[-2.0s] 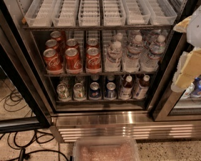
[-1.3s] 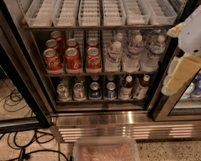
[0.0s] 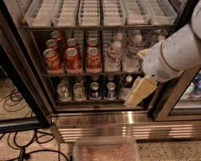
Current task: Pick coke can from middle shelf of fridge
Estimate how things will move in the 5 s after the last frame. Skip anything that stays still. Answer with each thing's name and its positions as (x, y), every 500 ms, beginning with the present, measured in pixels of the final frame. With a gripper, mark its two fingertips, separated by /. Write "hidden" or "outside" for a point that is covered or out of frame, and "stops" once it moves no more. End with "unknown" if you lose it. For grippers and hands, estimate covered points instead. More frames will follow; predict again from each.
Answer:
robot gripper with yellow fingers: (128, 105)/(137, 54) (112, 104)/(125, 55) (105, 103)/(119, 56) (92, 111)/(113, 67) (80, 119)/(106, 77) (77, 113)/(106, 73) (77, 112)/(107, 74) (75, 103)/(104, 73) (73, 95)/(100, 72) (78, 87)/(101, 70) (82, 81)/(103, 68)

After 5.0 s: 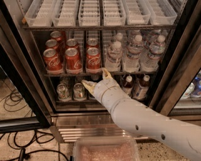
robot gripper with yellow fingers: (82, 81)/(103, 68) (84, 80)/(105, 67) (82, 81)/(107, 67) (80, 78)/(105, 63) (78, 75)/(101, 59) (78, 72)/(101, 57) (80, 69)/(101, 56) (81, 67)/(102, 55) (82, 65)/(102, 53) (83, 63)/(102, 52) (83, 62)/(101, 52)

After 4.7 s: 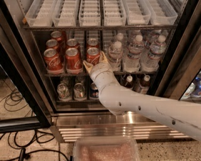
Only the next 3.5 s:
red coke can: (93, 59) (92, 59) (92, 59) (92, 58) (92, 57) (95, 60) (103, 64) (110, 66)
red coke can: (93, 50) (93, 50) (93, 50) (93, 50) hidden (93, 59) stops
robot gripper with yellow fingers: (84, 62)/(102, 52) (83, 62)/(100, 52) (83, 62)/(99, 52) (83, 61)/(99, 50) (83, 60)/(99, 48) (85, 62)/(102, 50) (94, 66)/(111, 53) (100, 67)/(117, 54)

